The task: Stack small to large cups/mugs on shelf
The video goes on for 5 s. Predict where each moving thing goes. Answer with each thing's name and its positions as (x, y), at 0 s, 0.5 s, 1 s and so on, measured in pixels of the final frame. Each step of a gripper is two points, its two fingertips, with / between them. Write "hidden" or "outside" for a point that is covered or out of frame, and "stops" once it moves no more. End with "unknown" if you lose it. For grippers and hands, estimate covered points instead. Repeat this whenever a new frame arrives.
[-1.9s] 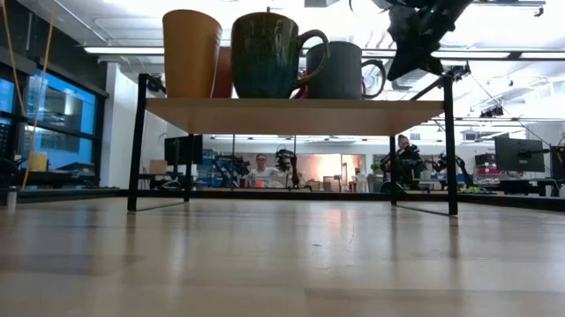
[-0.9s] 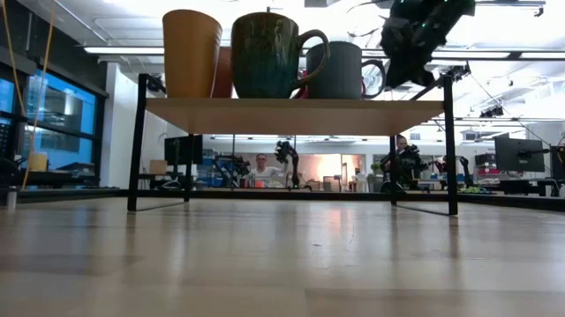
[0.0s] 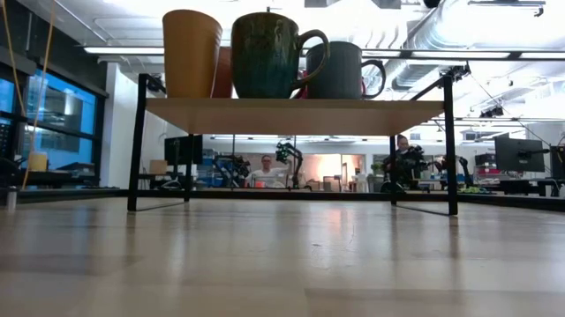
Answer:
clear glass mug: hidden hidden hidden hidden hidden hidden hidden hidden (457, 17) (412, 41) (407, 56)
robot's right gripper: outside outside outside outside outside outside outside outside (465, 5)/(465, 5) (404, 47)/(404, 47) (396, 64)/(396, 64)

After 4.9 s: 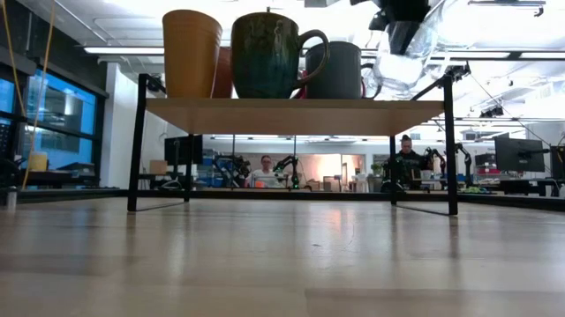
clear glass mug: (407, 55) (407, 58) (407, 58) (407, 58) (406, 60) (406, 70) stops
robot's right gripper: (398, 62)/(398, 62) (397, 64)/(397, 64) (397, 64)/(397, 64) (397, 64)/(397, 64) (397, 65)/(397, 65) (398, 64)/(395, 67) (393, 56)/(390, 60) outside (397, 37)/(397, 37) (427, 52)/(427, 52) (454, 27)/(454, 27)

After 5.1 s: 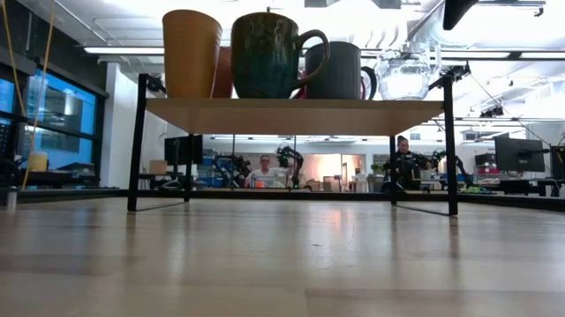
clear glass mug: (406, 71) (403, 72) (402, 72) (402, 72) (399, 73) (395, 74) stops
robot's right gripper: (447, 32)/(447, 32) (418, 68)/(418, 68) (404, 58)/(404, 58) (435, 30)/(435, 30) (439, 61)/(439, 61) (440, 71)/(440, 71) (428, 6)/(428, 6) outside outside outside outside

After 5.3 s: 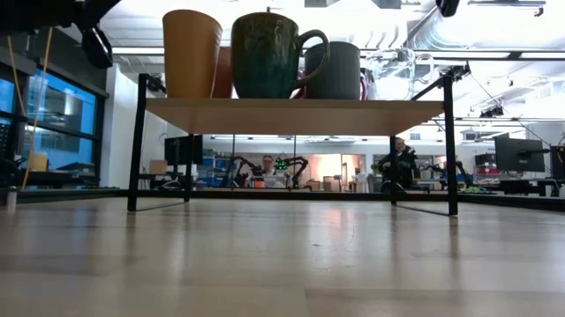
robot's left gripper: outside outside (152, 2)/(152, 2) (143, 3)/(143, 3) (142, 0)/(142, 0) (146, 26)/(146, 26) (141, 57)/(141, 57) (137, 78)/(137, 78) (145, 56)/(145, 56) (147, 57)/(147, 57) (146, 61)/(146, 61)

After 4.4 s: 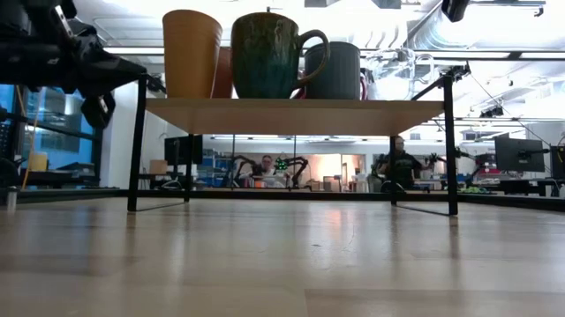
robot's left gripper: (148, 55)/(148, 55) (144, 70)/(144, 70) (144, 61)/(144, 61) stops
robot's right gripper: outside outside outside outside outside outside (451, 27)/(451, 27) (435, 88)/(435, 88) stops

